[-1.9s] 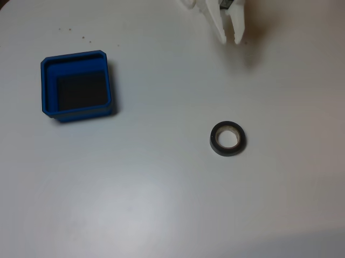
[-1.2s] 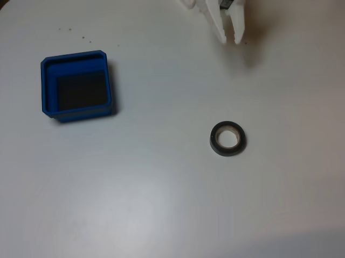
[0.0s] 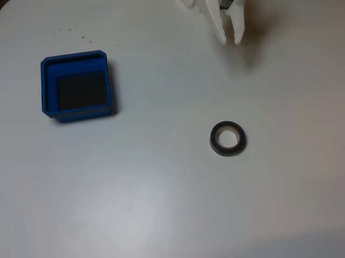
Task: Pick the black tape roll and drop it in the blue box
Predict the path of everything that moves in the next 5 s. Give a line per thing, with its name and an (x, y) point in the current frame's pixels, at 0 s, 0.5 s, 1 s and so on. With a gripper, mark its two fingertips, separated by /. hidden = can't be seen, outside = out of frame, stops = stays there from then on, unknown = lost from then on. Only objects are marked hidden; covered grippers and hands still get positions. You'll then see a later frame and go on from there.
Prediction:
white robot gripper: (224, 42)/(237, 43) (224, 42)/(237, 43) (224, 42)/(237, 43) (227, 46)/(240, 46) (230, 54)/(243, 54) (230, 71)/(242, 71) (223, 89)/(236, 89) (216, 106)/(230, 107) (212, 113)/(225, 114) (208, 118)/(222, 119) (207, 122)/(219, 123)

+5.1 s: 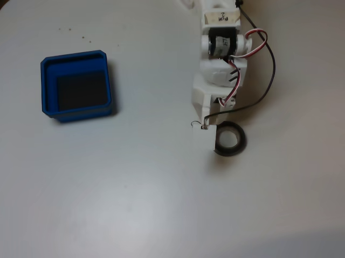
white robot gripper: (208, 123)/(219, 124) (210, 123)/(223, 125) (211, 124)/(230, 129) (210, 124)/(228, 132) (208, 125)/(225, 134) (208, 126)/(225, 134) (210, 126)/(227, 135) (212, 126)/(230, 134) stops

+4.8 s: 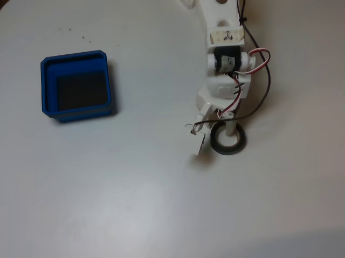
black tape roll: (227, 138) (227, 134) (227, 130) (227, 126) (202, 120) (176, 114) (100, 98) (70, 80) (68, 78) (69, 80) (71, 82)
white robot gripper: (215, 128)/(229, 135) (215, 123)/(227, 130) (216, 118)/(225, 124) (217, 113)/(223, 119) (188, 109)/(195, 115) (160, 104)/(168, 111) (87, 86)/(94, 92) (61, 67)/(67, 74) (60, 66)/(65, 72) (62, 68)/(66, 74) (65, 70)/(69, 76)

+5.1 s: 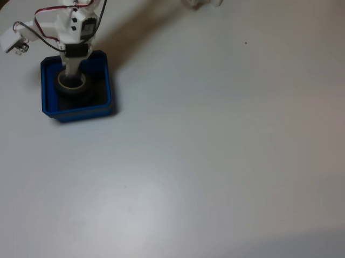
black tape roll: (72, 83) (75, 87) (77, 91) (80, 96) stops
white robot gripper: (65, 71)/(70, 77) (68, 75)/(72, 81) (71, 80)/(75, 86) (73, 84)/(78, 90) (73, 84)/(78, 90) (74, 85)/(79, 91) (74, 85)/(80, 94) (74, 85)/(81, 95) (74, 85)/(80, 94) (74, 85)/(80, 93) (72, 84)/(77, 91)

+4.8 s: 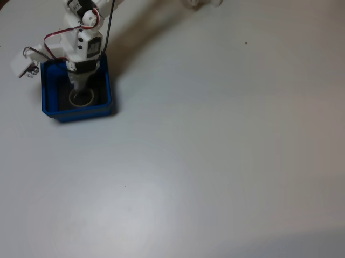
white robot gripper: (74, 85)/(79, 92) (69, 82)/(75, 90) (65, 79)/(70, 87) (65, 80)/(72, 89) (93, 97)/(103, 105) (153, 120)/(167, 124) (188, 114)/(202, 117) (214, 101)/(228, 103) (234, 84)/(248, 85) (227, 52)/(241, 51) (220, 34)/(233, 34)

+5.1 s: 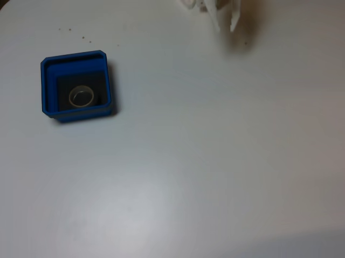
white robot gripper: (218, 31)/(232, 31) (213, 47)/(226, 46) (213, 53)/(225, 52) (216, 55)/(228, 53) (222, 50)/(234, 49) (225, 46)/(237, 45) (226, 44)/(238, 43) (226, 44)/(238, 43) (226, 44)/(238, 43) (226, 44)/(238, 43) (226, 44)/(234, 42)

